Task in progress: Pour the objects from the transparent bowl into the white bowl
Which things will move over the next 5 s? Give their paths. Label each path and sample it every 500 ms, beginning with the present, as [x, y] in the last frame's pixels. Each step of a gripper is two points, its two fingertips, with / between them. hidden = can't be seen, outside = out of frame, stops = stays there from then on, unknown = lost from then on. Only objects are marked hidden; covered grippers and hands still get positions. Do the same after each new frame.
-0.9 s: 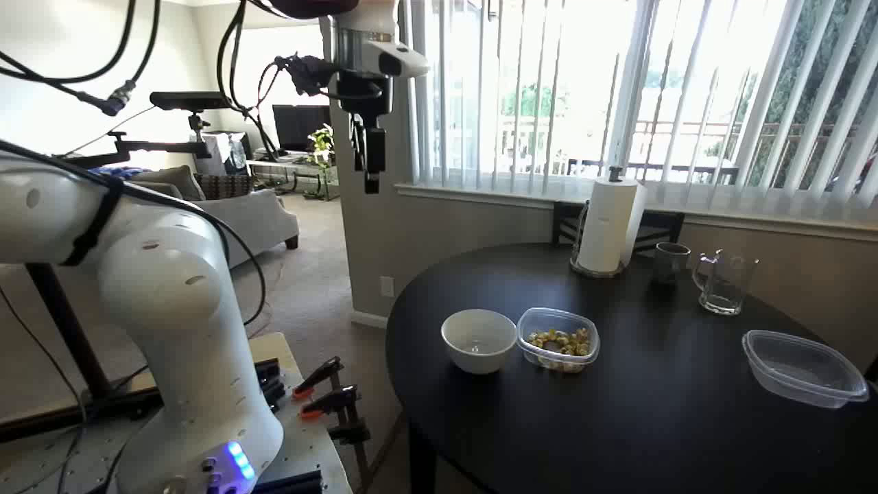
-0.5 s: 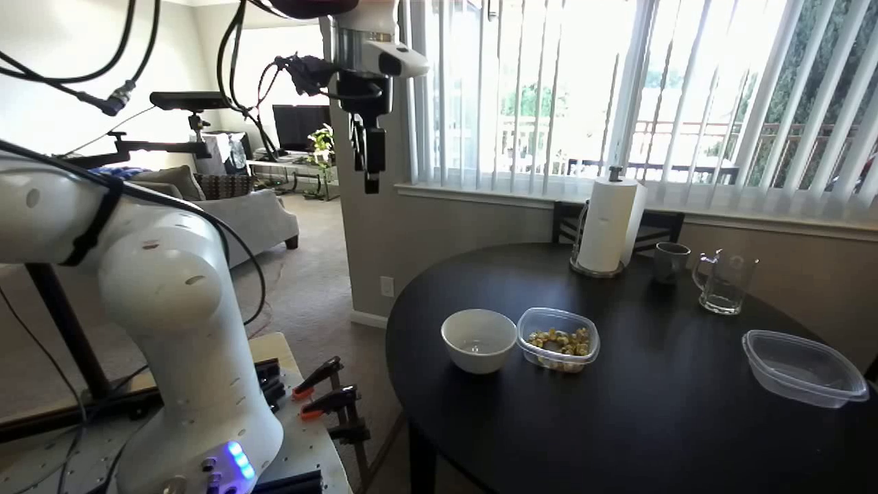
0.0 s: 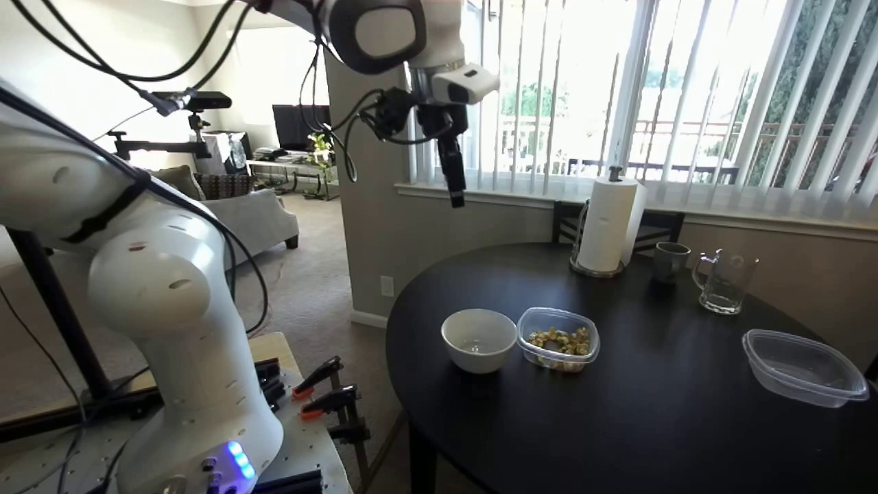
transparent plastic bowl: [558, 340] [558, 340] [558, 340] [558, 340] [558, 340] [558, 340] [558, 340] [559, 340] [573, 343] [544, 301] [515, 260]
pile of yellow-brown snack pieces: [560, 347] [560, 347] [560, 347] [560, 347] [560, 347] [560, 347] [560, 347] [561, 347] [576, 350] [545, 310] [514, 271]
gripper: [455, 206]/[450, 182] [501, 294]/[508, 266] [524, 314]/[539, 289] [545, 346]/[566, 320] [529, 358]/[545, 334] [534, 363]/[549, 339] [547, 367]/[560, 346] [559, 379]/[565, 369] [566, 371]/[567, 370] [576, 321]/[576, 319] [548, 269]/[548, 267]

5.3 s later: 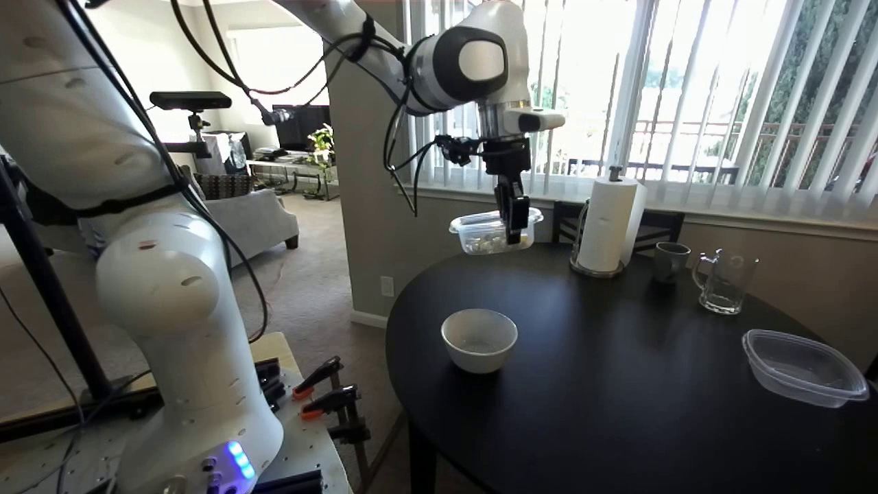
transparent plastic bowl: [495, 232] [500, 247] [523, 270] [548, 280] [547, 260] [541, 256] [532, 262] [521, 266] [517, 265] stops
pile of yellow-brown snack pieces: [494, 244] [502, 259] [525, 283] [552, 294] [553, 281] [545, 282] [536, 291] [511, 311] [496, 324] stops
gripper: [515, 246]/[514, 245] [527, 250]/[525, 250] [546, 278]/[546, 278] [573, 281]/[573, 281] [569, 236]/[568, 238] [562, 232]/[561, 234] [553, 237]/[553, 239] [539, 239]/[539, 241] [532, 237]/[532, 239] [531, 235]/[531, 236] [521, 233]/[522, 235]

